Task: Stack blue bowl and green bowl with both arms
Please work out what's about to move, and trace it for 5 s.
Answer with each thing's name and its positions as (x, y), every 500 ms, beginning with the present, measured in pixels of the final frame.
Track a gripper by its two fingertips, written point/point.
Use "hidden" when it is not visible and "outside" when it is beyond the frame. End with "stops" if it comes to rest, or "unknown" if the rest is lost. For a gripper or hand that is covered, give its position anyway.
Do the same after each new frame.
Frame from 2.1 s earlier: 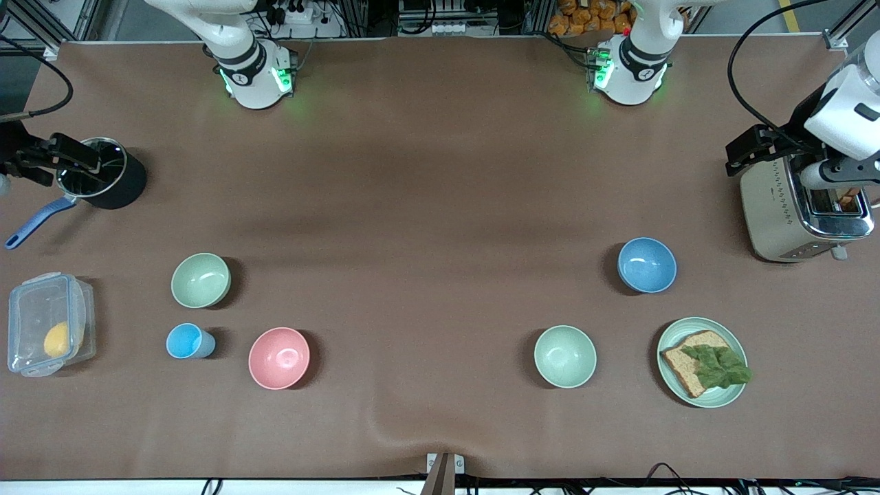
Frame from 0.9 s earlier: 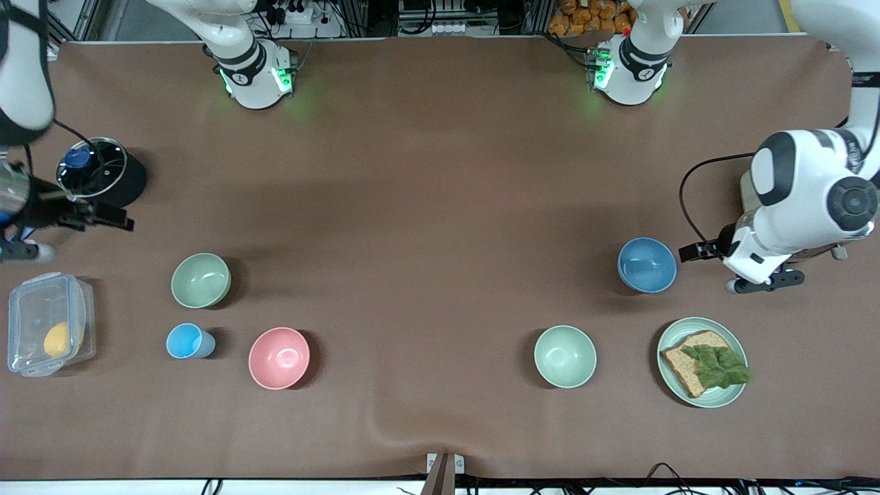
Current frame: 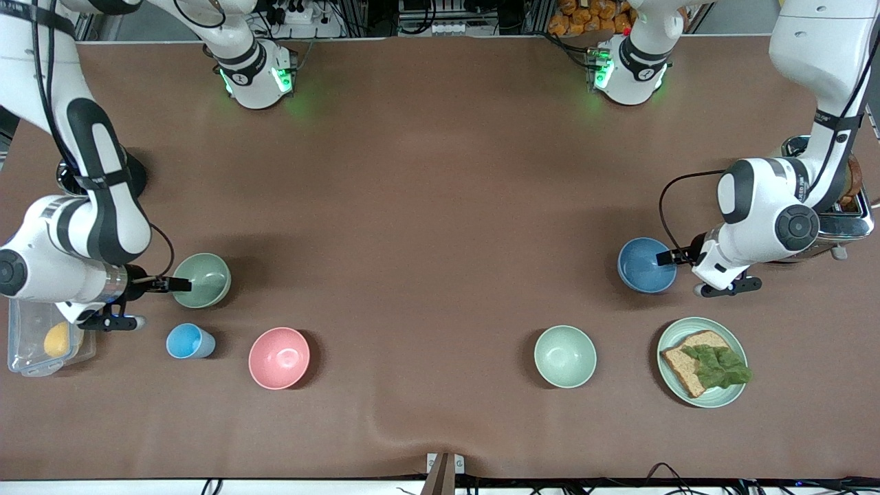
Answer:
green bowl: (201, 281) (201, 281) (204, 282) (205, 290) (223, 285) (320, 280) (393, 272) (444, 271) (450, 278) stops
blue bowl: (646, 265) (646, 265) (643, 266) (633, 272) (639, 262) (617, 255) (579, 254) (544, 253) (524, 251) (508, 252) (487, 257)
robot's left gripper: (661, 262)/(695, 256) (664, 262)/(679, 260) (668, 264)/(670, 264) (659, 270)/(660, 270) (670, 262)/(671, 262) (648, 254)/(650, 254) (611, 252)/(613, 252) (571, 248)/(573, 248) (551, 244)/(553, 243) (534, 244)/(536, 244) (508, 251)/(510, 250)
robot's right gripper: (153, 287)/(188, 287) (165, 286)/(197, 285) (182, 286)/(192, 286) (182, 294)/(184, 294) (191, 293)/(193, 293) (292, 295)/(293, 294) (392, 275)/(394, 274) (423, 278)/(425, 277) (414, 283)/(436, 283) (375, 294)/(403, 312) (385, 285)/(403, 313)

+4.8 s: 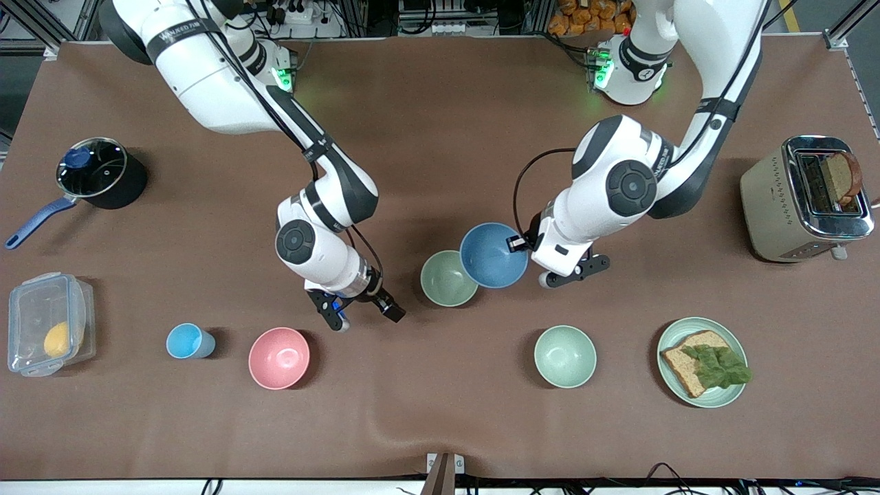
blue bowl: (494, 254) (476, 262) (459, 269) (448, 274) stops
robot's left gripper: (519, 247)/(520, 247) (494, 256)/(496, 255) (478, 260)/(479, 259) (470, 264)/(471, 264) (472, 266)/(473, 266) (468, 266)/(474, 264) (459, 281)/(486, 270) (491, 298)/(527, 282) (612, 259)/(660, 247) (692, 200)/(748, 194) (716, 193)/(773, 187)
robot's right gripper: (380, 288)/(401, 314) (397, 284)/(413, 314) (403, 285)/(418, 315) (402, 286)/(417, 316) (401, 286)/(416, 317) (401, 286)/(415, 317) (402, 285)/(417, 316) (403, 285)/(418, 315) (403, 285)/(418, 315) (388, 292)/(405, 321) (357, 293)/(380, 320)

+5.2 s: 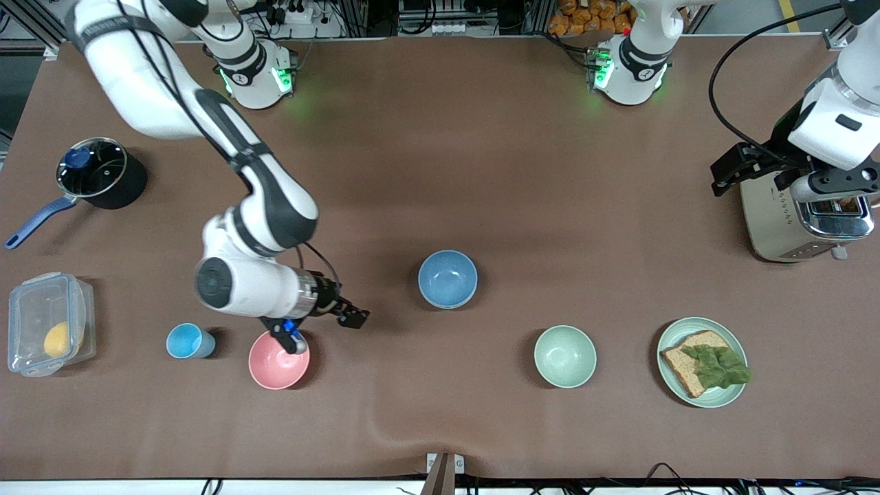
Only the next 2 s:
robot's left gripper: (717, 192)/(774, 186) (721, 184)/(779, 179) (726, 176)/(784, 173) stops
robot's right gripper: (341, 289)/(366, 315) (201, 278)/(238, 290) (109, 241)/(161, 241) (66, 196)/(122, 196) (61, 186)/(118, 186)

